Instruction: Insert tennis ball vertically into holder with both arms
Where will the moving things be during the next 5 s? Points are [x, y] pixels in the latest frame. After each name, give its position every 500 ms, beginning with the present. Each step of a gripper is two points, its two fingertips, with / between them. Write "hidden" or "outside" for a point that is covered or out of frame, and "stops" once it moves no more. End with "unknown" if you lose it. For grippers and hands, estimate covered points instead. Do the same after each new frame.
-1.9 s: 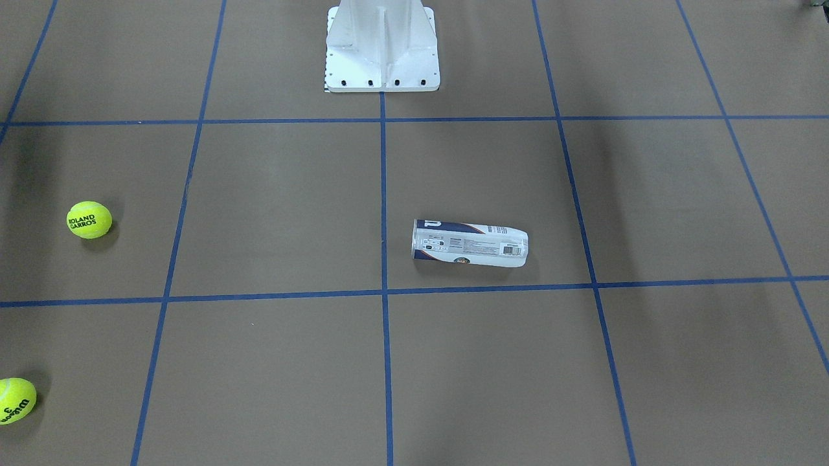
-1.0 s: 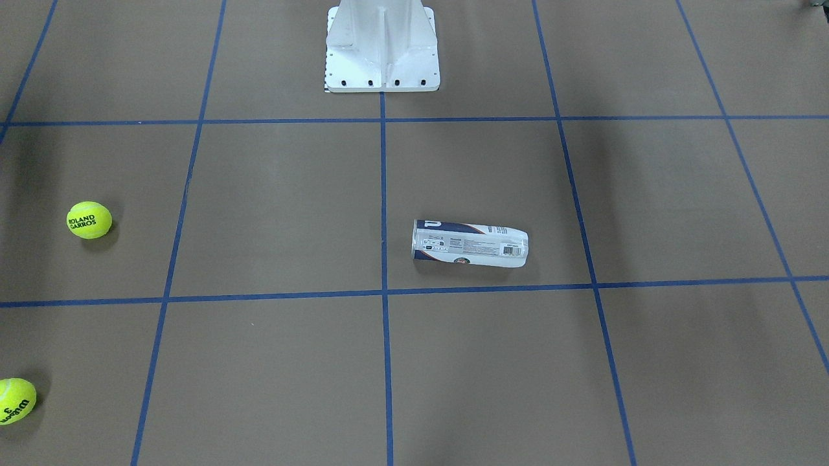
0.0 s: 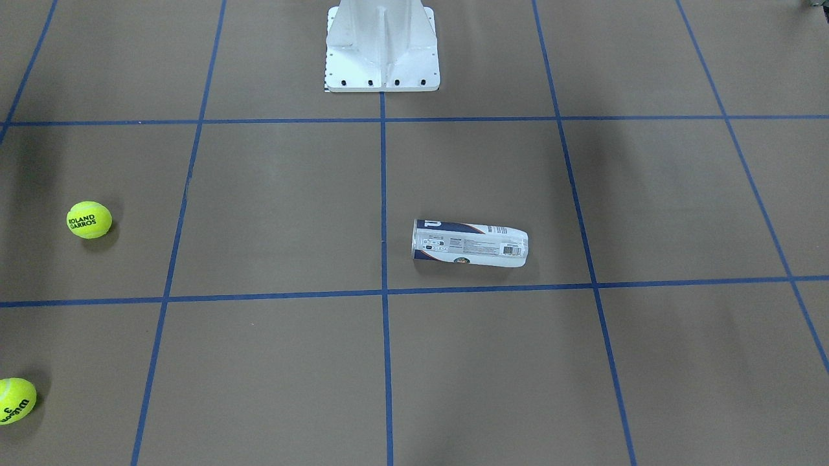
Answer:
robot's left gripper: outside outside outside/[826, 184] [778, 224]/[740, 202] [631, 230]/[600, 201] [495, 233]/[470, 196] [451, 252]/[439, 210] [432, 250]/[431, 211] [420, 242]/[424, 207] [417, 243]/[421, 209] [417, 250]/[421, 215]

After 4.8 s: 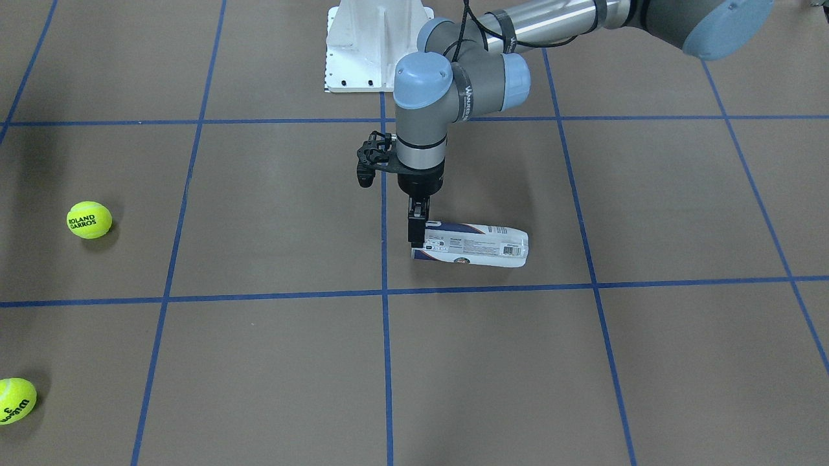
white tennis ball can: [470, 243] [470, 243] [470, 243] [468, 246] [448, 242] [403, 229] [358, 216] [358, 217] [361, 220] stops
robot's left gripper: [418, 247]/[422, 213] [417, 255]/[421, 221] [414, 263]/[418, 229] [414, 264]/[418, 233] [399, 264]/[401, 237] [355, 255]/[346, 226] [339, 223]/[316, 190] [354, 222]/[328, 188] [356, 225]/[330, 190] stops
robot's right gripper: outside outside outside outside outside outside outside [56, 208]/outside [94, 205]/[40, 214] [105, 208]/[52, 218] [116, 217]/[65, 228]

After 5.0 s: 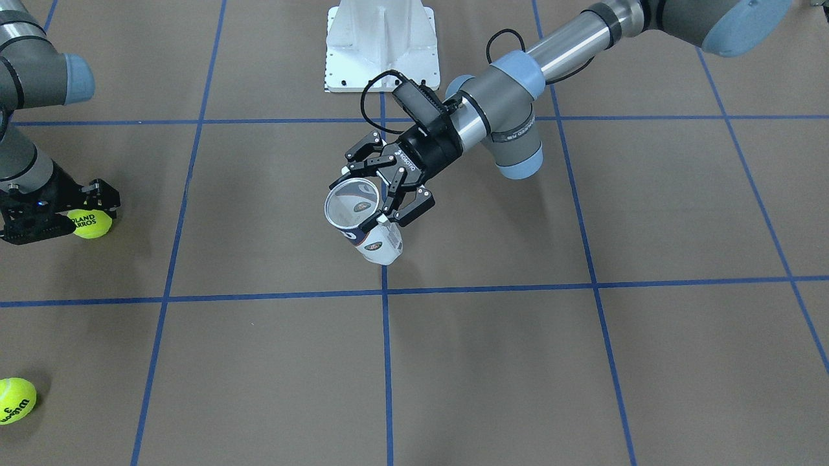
white tennis ball can: [364, 223] [365, 223] [366, 223] [368, 222] [366, 216] [360, 205] [366, 206] [372, 208] stops
yellow Roland Garros tennis ball: [89, 220] [90, 219] [99, 214] [129, 218] [170, 219] [205, 203] [216, 198] [227, 192] [238, 186] [271, 175] [305, 164]
robot's left gripper: [359, 229]/[333, 195] [360, 230]/[334, 195] [362, 230]/[336, 196] [366, 230]/[340, 196] [371, 223]/[343, 190] [366, 205]/[338, 173] [376, 203]/[347, 171] [386, 206]/[356, 176] stops
robot's right gripper: [115, 217]/[64, 227] [120, 220]/[71, 231] [121, 218]/[86, 226] [155, 221]/[119, 229] [200, 227]/[162, 233] [233, 209]/[193, 213] [251, 203]/[211, 207] [260, 199]/[219, 203] [265, 193]/[224, 198] [277, 185]/[236, 191] [334, 171]/[292, 177]

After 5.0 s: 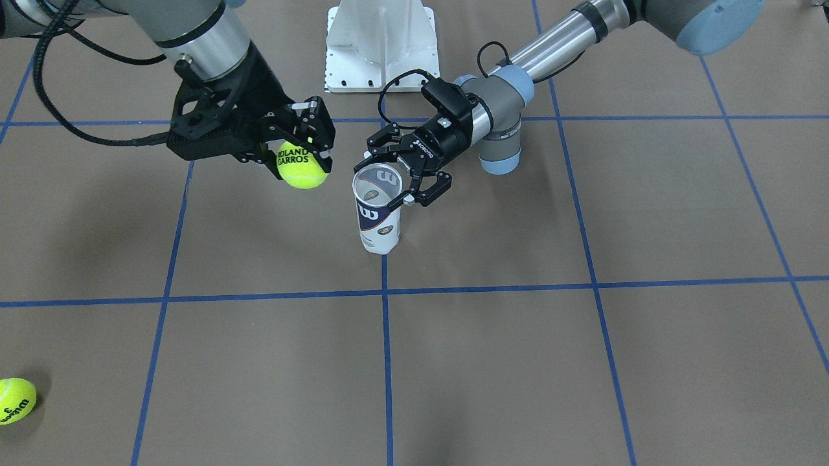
yellow Roland Garros tennis ball: [303, 164] [339, 163] [359, 165] [371, 169] [375, 172] [376, 177] stops
robot's right gripper: [330, 171]/[288, 178] [372, 172]/[331, 178] [385, 175]/[344, 180] [395, 176]/[354, 181] [404, 183]/[363, 187] [404, 184]/[363, 188] [410, 181]/[354, 185] [411, 180]/[354, 184] [409, 180]/[352, 185] [381, 185]/[324, 189] [310, 212]/[252, 216]

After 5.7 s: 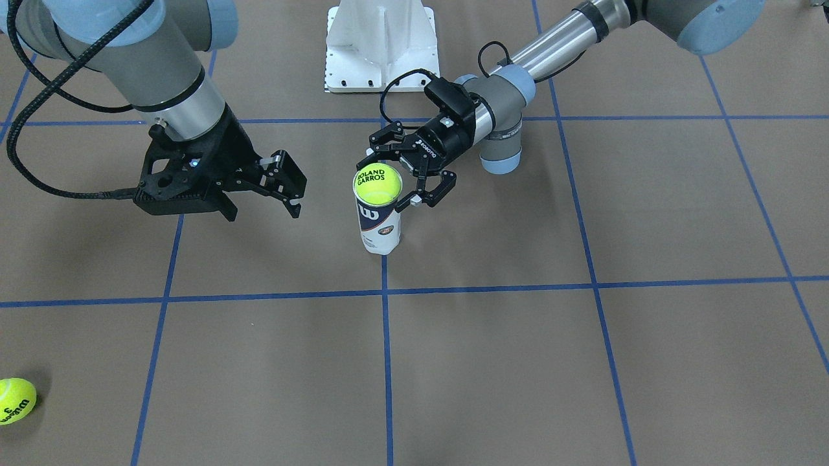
robot's left gripper: [394, 208]/[358, 172] [394, 208]/[359, 172] [397, 202]/[360, 166] [410, 197]/[373, 160] stops
robot's right gripper: [297, 216]/[238, 219] [292, 218]/[233, 221] [280, 224]/[222, 225] [279, 224]/[221, 226] [280, 223]/[222, 225] [249, 238]/[189, 239] [121, 320]/[56, 318] [43, 375]/outside [26, 394]/outside [42, 392]/outside [40, 393]/outside

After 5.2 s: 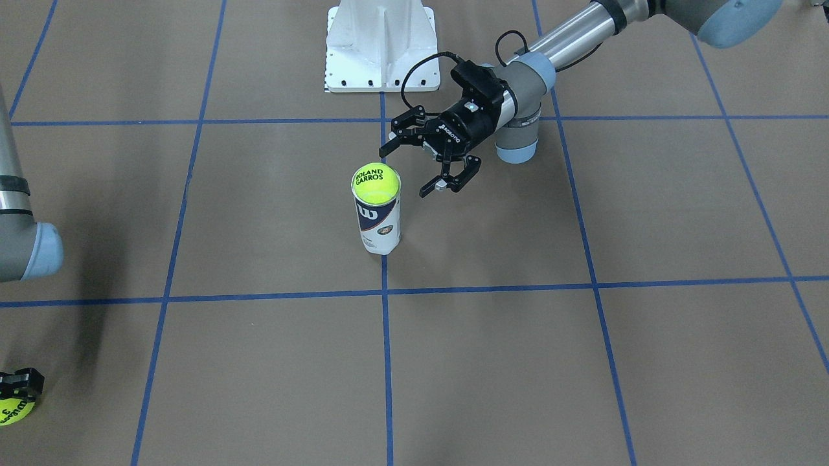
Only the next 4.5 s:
yellow Wilson tennis ball: [10, 401] [14, 408] [60, 358] [110, 302] [161, 247] [213, 210] [260, 182] [304, 164] [341, 153] [358, 157]
robot's left gripper: [419, 193]/[381, 156] [420, 193]/[382, 157] [412, 190]/[375, 154] [404, 188]/[368, 153] [404, 191]/[369, 156] [404, 193]/[368, 158] [395, 194]/[360, 160] [398, 198]/[362, 163] [402, 203]/[365, 169] [402, 205]/[366, 172]
robot's right gripper: [35, 396]/outside [36, 404]/outside [58, 369]/[6, 375] [103, 323]/[52, 325] [187, 247]/[141, 246] [239, 206]/[195, 205] [294, 173]/[252, 172] [344, 154]/[303, 153] [363, 151]/[322, 151] [385, 162]/[344, 162]

